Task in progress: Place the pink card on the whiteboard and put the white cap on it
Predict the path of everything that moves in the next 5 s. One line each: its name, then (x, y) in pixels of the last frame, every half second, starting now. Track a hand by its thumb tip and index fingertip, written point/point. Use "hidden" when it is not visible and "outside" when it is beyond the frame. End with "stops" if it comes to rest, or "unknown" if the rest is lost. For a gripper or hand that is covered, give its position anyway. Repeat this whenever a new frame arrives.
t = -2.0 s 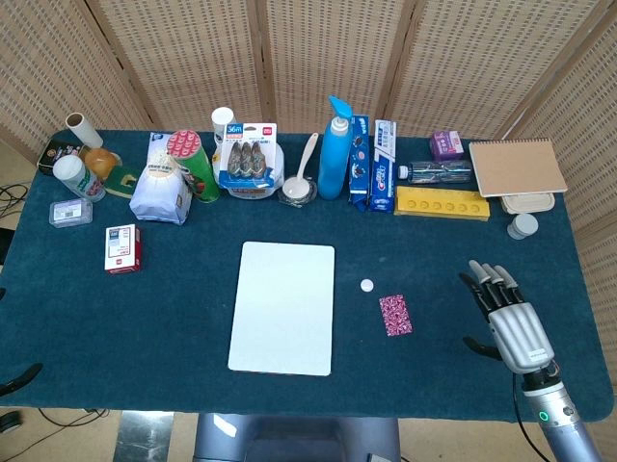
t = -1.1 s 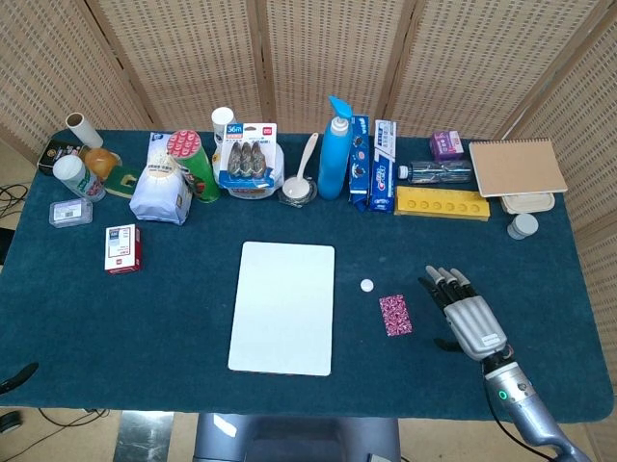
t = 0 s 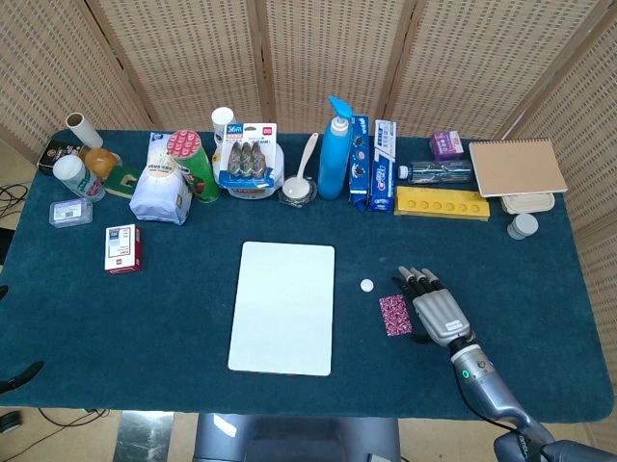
pink patterned card: (395, 315) (395, 315) (395, 315) (395, 315) (395, 315) (396, 316) (396, 318) (392, 321) (364, 319) (324, 313) (298, 307)
right robot hand: (413, 337)/(393, 279) (409, 337)/(389, 279) (404, 337)/(384, 281) (402, 338)/(383, 288) (401, 337)/(385, 292) (401, 337)/(386, 294) (402, 338)/(387, 296) (399, 339)/(383, 299) (372, 337)/(353, 297) (331, 332)/(312, 292) (311, 324)/(293, 284)

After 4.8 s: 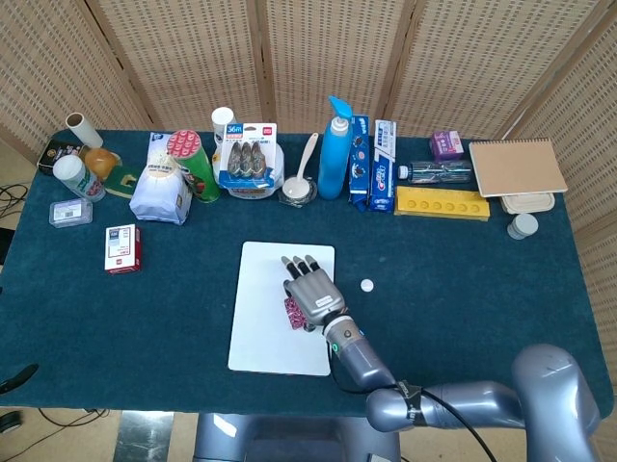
small white cap: (366, 285) (366, 285) (366, 285) (366, 285) (366, 285) (366, 285) (366, 285) (367, 286) (367, 287) (354, 290) (331, 296)
left robot hand: (37, 366)/(0, 290) (35, 366)/(0, 290) (36, 366)/(4, 290) (45, 366)/(15, 289) stops
right robot hand: (307, 328)/(288, 290) (318, 318)/(301, 276) (341, 307)/(326, 264) (387, 297)/(378, 261) (376, 299)/(369, 266) (371, 299)/(364, 270) (370, 297)/(365, 274) (370, 296)/(365, 278) (370, 295)/(365, 279) (357, 300)/(351, 283) (334, 307)/(328, 288)

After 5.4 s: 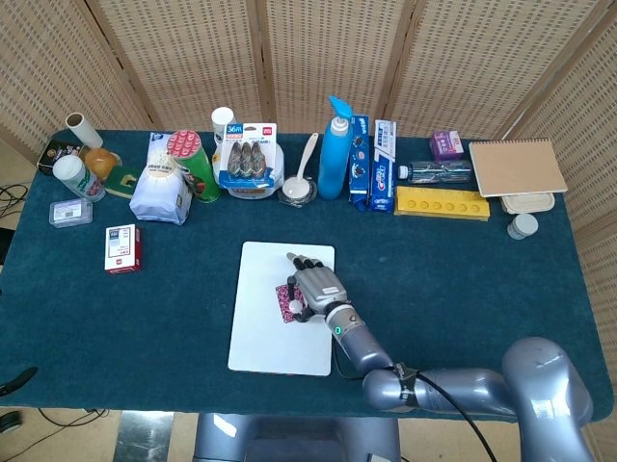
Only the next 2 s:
left robot hand: (36, 369)/(0, 292) (33, 369)/(0, 292) (30, 368)/(0, 291) (36, 369)/(3, 292) (43, 374)/(14, 297)
right robot hand: (297, 317)/(292, 298) (289, 316)/(283, 293) (290, 314)/(279, 275) (321, 304)/(306, 256) (379, 300)/(362, 240)

